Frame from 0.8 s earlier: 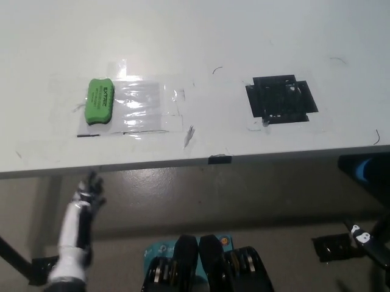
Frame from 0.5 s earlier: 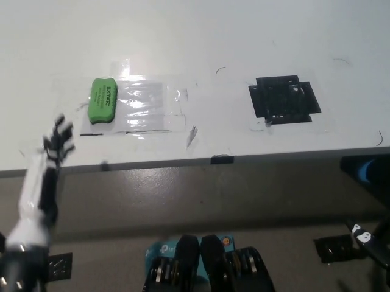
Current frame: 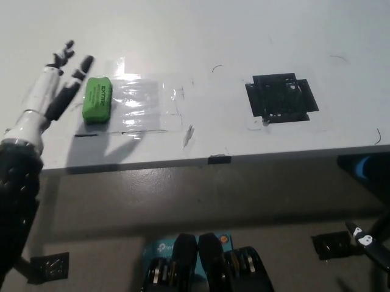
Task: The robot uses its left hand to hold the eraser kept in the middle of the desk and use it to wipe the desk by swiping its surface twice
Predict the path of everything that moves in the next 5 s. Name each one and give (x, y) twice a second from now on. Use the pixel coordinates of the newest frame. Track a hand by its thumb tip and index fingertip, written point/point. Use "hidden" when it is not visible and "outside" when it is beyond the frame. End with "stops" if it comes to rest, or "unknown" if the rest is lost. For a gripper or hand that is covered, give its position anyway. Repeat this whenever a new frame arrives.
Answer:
green whiteboard eraser: (100, 101) (100, 100) (100, 98) (100, 96) (98, 97) (102, 96) (121, 93) (193, 96) (255, 105) (261, 105) (215, 97)
left robot hand: (91, 58)/(72, 43) (121, 108)/(95, 82) (139, 140)/(110, 102) (139, 141)/(110, 101) (139, 137)/(104, 105) (142, 138)/(108, 104) (156, 134)/(128, 102) (219, 141)/(199, 107) (280, 160)/(261, 117) (287, 165)/(267, 118) (244, 148)/(219, 108)
right robot hand: (348, 223)/(389, 218) (348, 228)/(389, 221) (350, 229)/(389, 222) (352, 225)/(389, 220) (353, 225)/(389, 220) (355, 223)/(389, 218) (353, 219)/(389, 215) (354, 214)/(389, 211) (358, 208)/(389, 205) (362, 205)/(389, 202) (366, 207)/(389, 204)

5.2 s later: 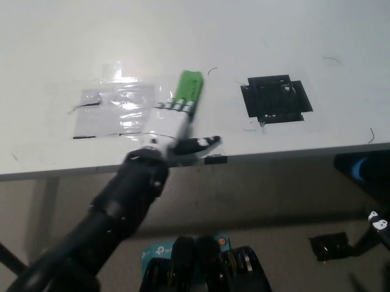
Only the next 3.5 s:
green whiteboard eraser: (188, 93) (137, 96) (90, 104) (79, 108) (96, 110) stops
left robot hand: (219, 139)/(191, 102) (172, 134)/(140, 103) (129, 140)/(93, 112) (118, 142)/(82, 116) (141, 116)/(110, 75) (145, 160)/(111, 101) (141, 236)/(118, 189) (139, 227)/(126, 197)
right robot hand: (367, 209)/(389, 206) (370, 210)/(389, 207) (372, 212)/(389, 209) (374, 214)/(389, 211) (375, 216)/(389, 213) (372, 221)/(389, 217) stops

